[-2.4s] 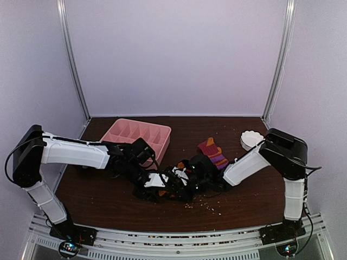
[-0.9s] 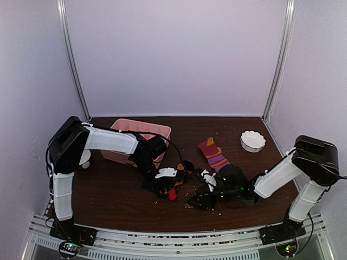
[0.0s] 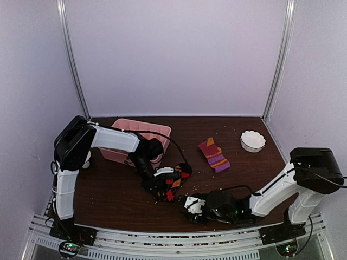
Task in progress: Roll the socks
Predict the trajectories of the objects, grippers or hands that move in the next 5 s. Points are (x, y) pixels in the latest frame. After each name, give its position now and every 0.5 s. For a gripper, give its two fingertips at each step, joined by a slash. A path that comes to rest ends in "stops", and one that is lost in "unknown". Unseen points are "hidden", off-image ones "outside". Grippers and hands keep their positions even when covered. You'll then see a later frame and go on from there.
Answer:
robot's left gripper: (161, 198)/(161, 198) (161, 198)/(161, 198) (161, 197)/(161, 200) (155, 181)/(151, 197) (132, 138)/(137, 154) (150, 186)/(146, 198) (160, 192)/(157, 201) (159, 195)/(159, 196) (162, 194)/(162, 195) (161, 196)/(161, 196) (159, 201)/(159, 202)
robot's right gripper: (181, 212)/(185, 199) (167, 206)/(169, 196) (167, 201)/(168, 198) (168, 197)/(168, 195) (167, 202)/(167, 201) (165, 200)/(165, 200) (165, 199)/(166, 199) (166, 199)/(168, 199) (182, 198)/(187, 194) (202, 186)/(219, 177) (176, 212)/(181, 198)

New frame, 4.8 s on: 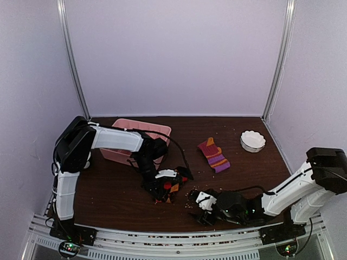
black argyle sock: (170, 186) (170, 186) (169, 186) (167, 185) (165, 185) (165, 185) (165, 185) (165, 186) (162, 194) stops
robot's left gripper: (160, 200)/(160, 200) (159, 202)/(159, 202) (159, 202)/(158, 204) (155, 189)/(149, 204) (150, 184)/(144, 201) (153, 186)/(149, 200) (155, 191)/(153, 196) (158, 197)/(157, 199) (157, 205)/(157, 207) stops
robot's right gripper: (189, 213)/(198, 195) (167, 211)/(169, 199) (165, 203)/(166, 199) (162, 201)/(163, 200) (161, 201)/(161, 200) (161, 198)/(161, 198) (163, 198)/(163, 198) (180, 200)/(184, 194) (203, 192)/(218, 183) (184, 213)/(192, 196) (167, 214)/(169, 201)

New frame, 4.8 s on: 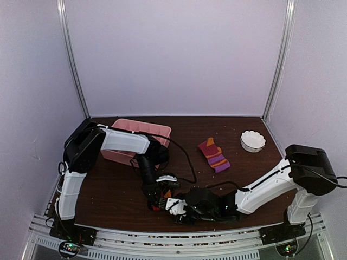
robot's left gripper: (158, 205)/(158, 207) (157, 205)/(157, 207) (156, 192)/(153, 205) (159, 183)/(153, 202) (163, 192)/(155, 207) (162, 197)/(160, 201) (158, 203)/(156, 206) (157, 203)/(155, 206) stops
robot's right gripper: (168, 214)/(171, 200) (165, 208)/(165, 202) (164, 207)/(164, 205) (168, 205)/(168, 203) (171, 204)/(171, 202) (171, 204)/(172, 200) (187, 196)/(196, 182) (202, 187)/(217, 176) (207, 180)/(223, 171) (213, 180)/(228, 175) (175, 211)/(187, 191)

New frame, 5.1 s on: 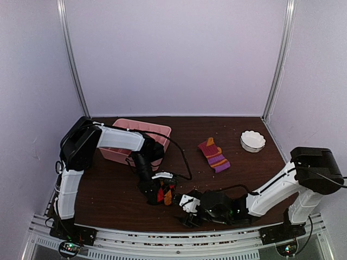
black argyle sock: (164, 192) (164, 192) (164, 190) (164, 188) (164, 186) (164, 186) (164, 186) (166, 186) (164, 185) (164, 193) (164, 196)
robot's left gripper: (155, 202)/(154, 203) (155, 201)/(154, 203) (154, 200)/(152, 204) (146, 179)/(142, 196) (132, 156)/(133, 176) (155, 179)/(145, 201) (158, 190)/(152, 202) (158, 190)/(154, 199) (159, 188)/(156, 194) (159, 197)/(155, 203) (159, 202)/(155, 207)
robot's right gripper: (175, 216)/(183, 197) (165, 207)/(168, 196) (165, 199)/(165, 198) (165, 200)/(165, 199) (165, 198)/(165, 197) (166, 198)/(167, 197) (167, 197)/(167, 197) (167, 198)/(168, 198) (180, 201)/(183, 199) (189, 201)/(203, 187) (193, 203)/(207, 188)

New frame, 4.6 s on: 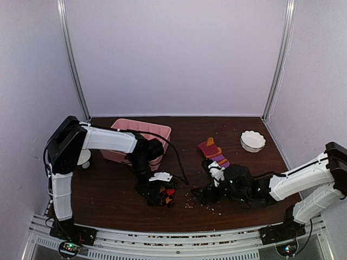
black argyle sock: (164, 195) (164, 196) (164, 197) (164, 197) (164, 194) (163, 192) (162, 191) (162, 191) (162, 191) (164, 189) (172, 197)
robot's left gripper: (158, 199)/(155, 204) (159, 202)/(155, 207) (159, 203)/(155, 208) (159, 203)/(155, 208) (160, 196)/(151, 209) (157, 186)/(147, 203) (155, 179)/(147, 198) (158, 189)/(150, 204) (160, 190)/(156, 198) (161, 191)/(159, 195) (171, 201)/(168, 205)
robot's right gripper: (191, 191)/(207, 178) (191, 211)/(201, 194) (171, 216)/(174, 204) (167, 213)/(168, 202) (166, 207)/(167, 205) (164, 204)/(164, 202) (167, 200)/(167, 200) (167, 199)/(168, 198) (167, 199)/(168, 199) (176, 202)/(178, 201) (192, 206)/(202, 198)

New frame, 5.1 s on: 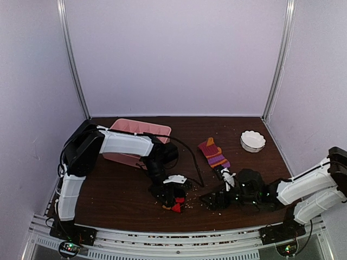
black argyle sock: (174, 200) (174, 200) (174, 199) (174, 199) (173, 197) (170, 195) (168, 194) (168, 193) (170, 193) stops
robot's left gripper: (171, 203)/(168, 207) (171, 202)/(169, 205) (171, 202)/(169, 204) (171, 202)/(169, 204) (170, 185)/(162, 198) (155, 136)/(157, 158) (156, 166)/(153, 187) (163, 186)/(160, 197) (165, 190)/(163, 196) (169, 192)/(169, 194) (169, 192)/(169, 194)
robot's right gripper: (200, 198)/(213, 189) (209, 205)/(220, 192) (177, 213)/(180, 199) (174, 210)/(175, 201) (173, 206)/(174, 203) (171, 205)/(172, 203) (169, 200)/(170, 199) (168, 199)/(169, 199) (168, 199)/(169, 199) (176, 201)/(179, 199) (186, 216)/(194, 205)

